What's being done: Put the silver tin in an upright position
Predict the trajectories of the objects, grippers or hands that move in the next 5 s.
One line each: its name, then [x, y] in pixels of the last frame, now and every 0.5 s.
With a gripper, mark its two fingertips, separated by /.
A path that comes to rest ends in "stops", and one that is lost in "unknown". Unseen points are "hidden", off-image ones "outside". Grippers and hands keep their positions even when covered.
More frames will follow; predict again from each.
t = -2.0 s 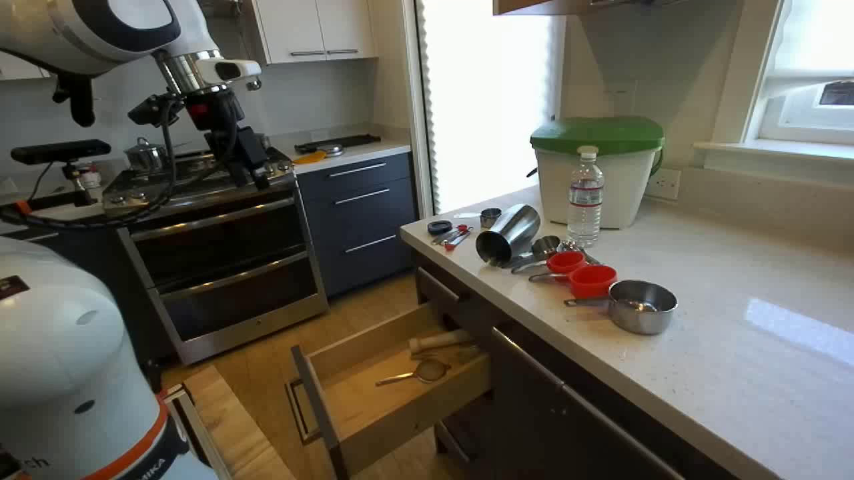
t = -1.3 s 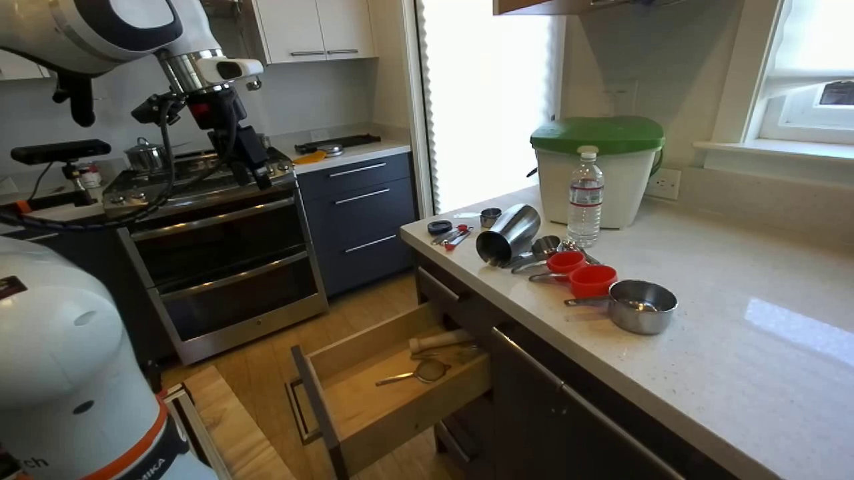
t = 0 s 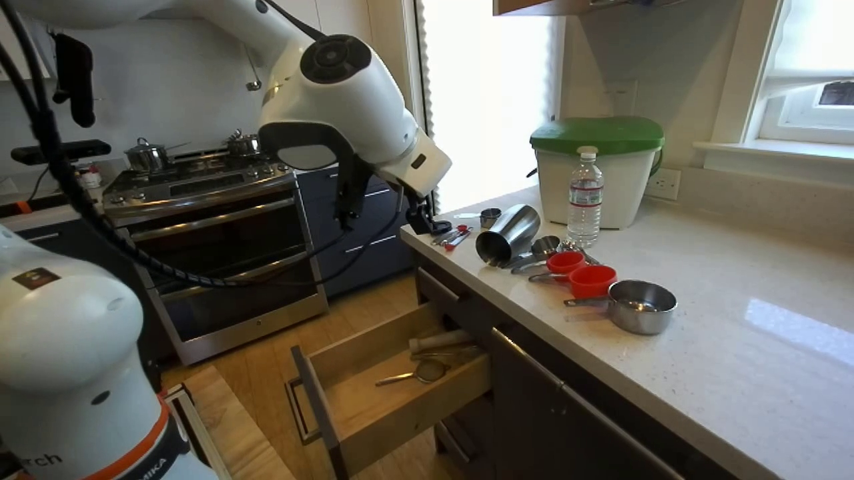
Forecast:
silver tin: [508, 233] [508, 233] [508, 233] [508, 233] [508, 233] [508, 233] [508, 233] [506, 233] [504, 230] [502, 217] [500, 195]
gripper: [432, 227]/[430, 187] [433, 224]/[431, 184] [451, 224]/[452, 181] [469, 223]/[471, 178] [472, 241]/[475, 197] [477, 255]/[483, 214] [496, 255]/[503, 212] [500, 242]/[504, 218] [505, 224]/[505, 220] [504, 210]/[505, 207] [493, 179]/[493, 177]

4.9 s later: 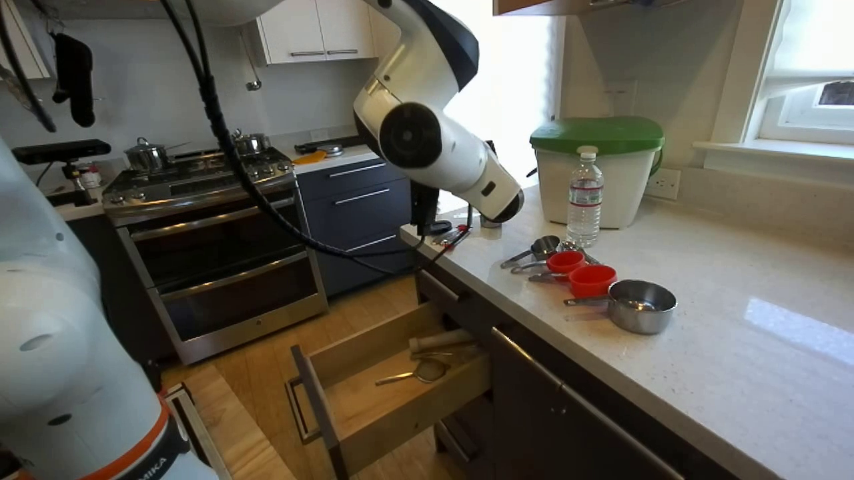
silver tin: [496, 197] [509, 190] [521, 182] [525, 167] [511, 135] [496, 104] [490, 105] [491, 133] [500, 158] [505, 176] [503, 190]
gripper: [497, 187]/[497, 184] [473, 176]/[472, 174] [510, 201]/[509, 200] [509, 112]/[507, 110] [491, 56]/[490, 55] [493, 58]/[491, 58] [473, 76]/[471, 76] [478, 109]/[476, 110] [486, 137]/[485, 137] [493, 154]/[491, 155] [489, 174]/[488, 174]

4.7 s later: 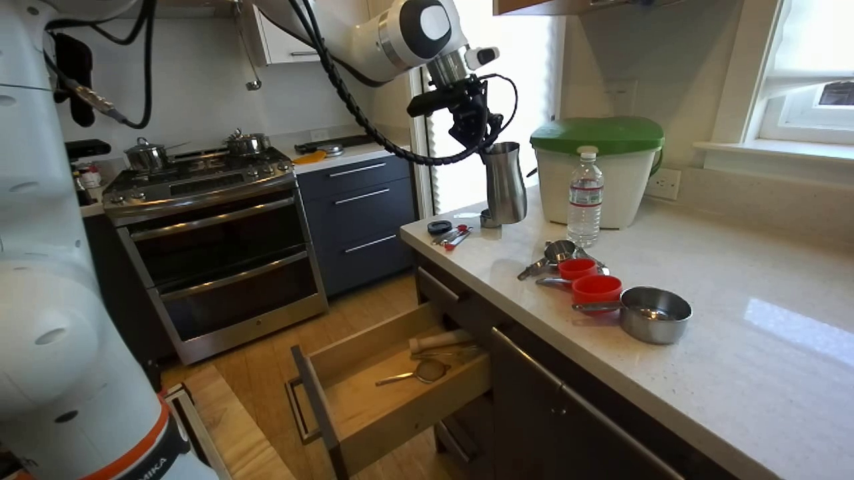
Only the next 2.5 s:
silver tin: [504, 183] [502, 196] [500, 207] stops
gripper: [491, 162]/[489, 163] [489, 181]/[487, 181] [488, 187]/[486, 187] [488, 186]/[481, 187] [497, 172]/[471, 176] [491, 150]/[457, 154]

